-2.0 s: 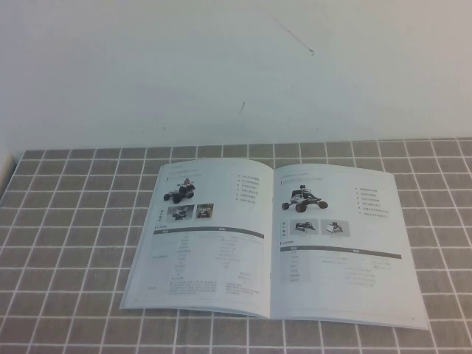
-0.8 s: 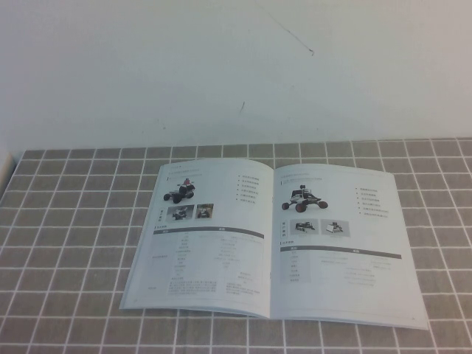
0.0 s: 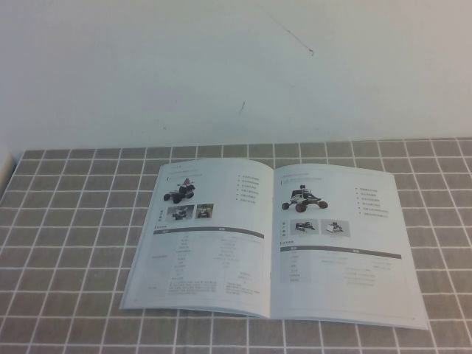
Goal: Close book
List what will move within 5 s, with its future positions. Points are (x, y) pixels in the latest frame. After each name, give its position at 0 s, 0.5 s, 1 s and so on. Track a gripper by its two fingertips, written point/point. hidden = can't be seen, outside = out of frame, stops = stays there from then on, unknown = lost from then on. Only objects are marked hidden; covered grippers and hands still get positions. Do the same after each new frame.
white robot catalog book: (274, 241) (274, 241) (274, 241) (274, 241) (274, 241) (273, 241) (273, 241) (272, 241) (284, 237) (324, 233) (345, 235)
left gripper: outside outside outside outside (64, 200)/(64, 215) (82, 206)/(79, 222) (111, 217)/(105, 235) (141, 227)/(130, 248) (178, 233)/(164, 251) (262, 211)/(251, 223) (306, 210)/(294, 221)
right gripper: outside outside outside outside outside outside outside (399, 253)/(395, 280) (399, 253)/(395, 280) (399, 253)/(394, 280) (406, 242)/(404, 265)

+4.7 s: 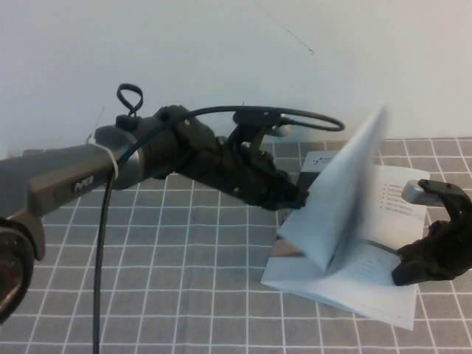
white robot catalog book: (346, 232) (345, 236) (344, 240) (344, 241) (346, 241) (353, 243) stops
left gripper: (308, 195)/(299, 206) (304, 219)/(290, 231) (301, 243)/(281, 255) (296, 246)/(273, 261) (263, 240)/(237, 247) (278, 244)/(258, 260) (243, 175)/(220, 179) outside outside outside outside
right gripper: (398, 253)/(394, 280) (412, 235)/(411, 255) (425, 216)/(429, 230) (434, 214)/(439, 227) (427, 228)/(434, 242) (421, 221)/(434, 239) (457, 173)/(464, 187) outside outside outside outside

